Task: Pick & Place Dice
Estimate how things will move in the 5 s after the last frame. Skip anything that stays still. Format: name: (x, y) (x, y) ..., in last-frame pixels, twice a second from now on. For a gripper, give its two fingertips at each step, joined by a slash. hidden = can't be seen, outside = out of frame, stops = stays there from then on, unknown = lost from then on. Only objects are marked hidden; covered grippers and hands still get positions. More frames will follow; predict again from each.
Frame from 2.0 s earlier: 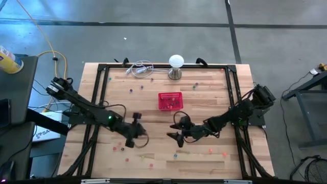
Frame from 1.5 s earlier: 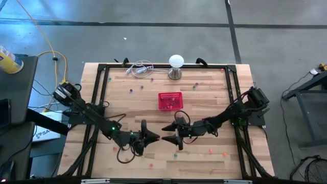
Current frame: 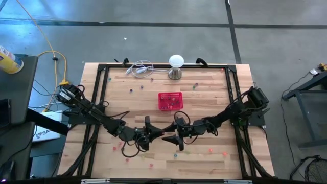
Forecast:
dark die: (164, 133) (163, 133) (163, 133) (164, 125) (167, 113) (170, 103) stops
robot's left gripper: (165, 132)/(164, 134) (164, 133)/(164, 134) (164, 132)/(164, 134) (164, 133)/(163, 138) (161, 131)/(161, 137) (158, 133)/(158, 140) (158, 134)/(158, 140) (157, 138)/(157, 144) stops
robot's right gripper: (162, 138)/(162, 131) (162, 135)/(162, 133) (162, 135)/(162, 133) (162, 133)/(162, 132) (167, 111)/(167, 110) (170, 103)/(173, 100) (166, 108)/(171, 102) (177, 129)/(178, 122) (189, 146)/(190, 140) (190, 156)/(190, 150) (188, 152)/(188, 146)

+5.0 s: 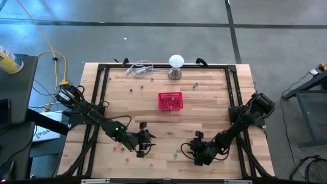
light green die: (188, 152) (188, 152) (189, 150) (182, 132) (175, 114) (172, 103) stops
robot's right gripper: (188, 152)/(188, 146) (187, 151)/(188, 145) (190, 150)/(191, 147) (188, 146)/(188, 145) (172, 119)/(173, 118) (171, 104)/(173, 100) (168, 125)/(168, 118) (179, 154)/(177, 147) (177, 158)/(174, 152) (177, 159)/(174, 153) (175, 156)/(175, 154)

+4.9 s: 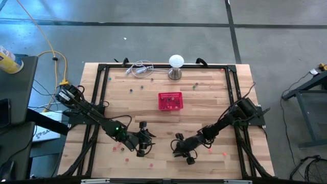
blue die: (175, 155) hidden hidden hidden (174, 106) stops
robot's right gripper: (176, 157)/(174, 154) (177, 154)/(176, 153) (175, 119)/(175, 118) (173, 105)/(175, 101) (179, 96)/(183, 91) (194, 96)/(199, 94) (193, 91)/(197, 90) (193, 91)/(198, 90) (192, 89)/(196, 88) stops

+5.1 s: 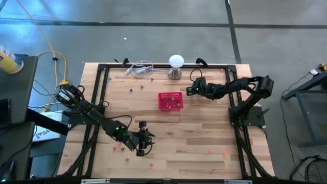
robot's right gripper: (193, 87)/(196, 86) (194, 87)/(195, 86) (188, 89)/(189, 89) (178, 100)/(179, 99) (174, 103)/(176, 101) (174, 106)/(178, 100) (178, 101)/(182, 97) (190, 87)/(195, 85) (194, 84)/(199, 82) (194, 82)/(199, 81) (193, 85)/(198, 84)

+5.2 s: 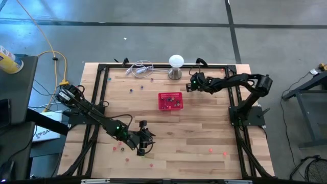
robot's left gripper: (155, 137)/(155, 143) (155, 137)/(155, 143) (155, 137)/(155, 143) (155, 137)/(155, 143) (155, 136)/(155, 142) (155, 136)/(155, 142) (152, 144)/(151, 150) (144, 149)/(142, 155) (142, 152)/(139, 158) (144, 157)/(141, 162) (144, 157)/(141, 162)
robot's right gripper: (193, 85)/(198, 84) (195, 83)/(198, 83) (195, 83)/(197, 83) (189, 87)/(190, 86) (175, 95)/(175, 94) (171, 102)/(173, 100) (163, 113)/(164, 107) (168, 136)/(166, 129) (170, 140)/(167, 133) stops

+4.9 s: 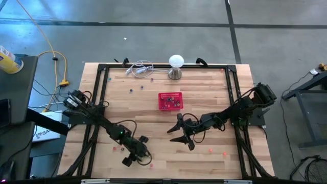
light green die: (143, 157) (144, 157) (144, 155) hidden (165, 101) (167, 102) stops
robot's left gripper: (144, 157)/(141, 162) (144, 157)/(142, 160) (143, 156)/(142, 157) (159, 125)/(158, 127) (166, 103)/(166, 105) (166, 101)/(167, 105) (163, 108)/(163, 115) (127, 143)/(124, 149) (121, 152)/(120, 158) (129, 142)/(128, 148) (120, 147)/(119, 153)
robot's right gripper: (170, 140)/(167, 133) (170, 140)/(167, 133) (170, 141)/(167, 133) (180, 158)/(176, 149) (178, 156)/(175, 147) (175, 151)/(173, 142) (174, 150)/(172, 142) (174, 150)/(172, 142) (175, 151)/(172, 142) (162, 127)/(162, 119) (159, 121)/(157, 113)

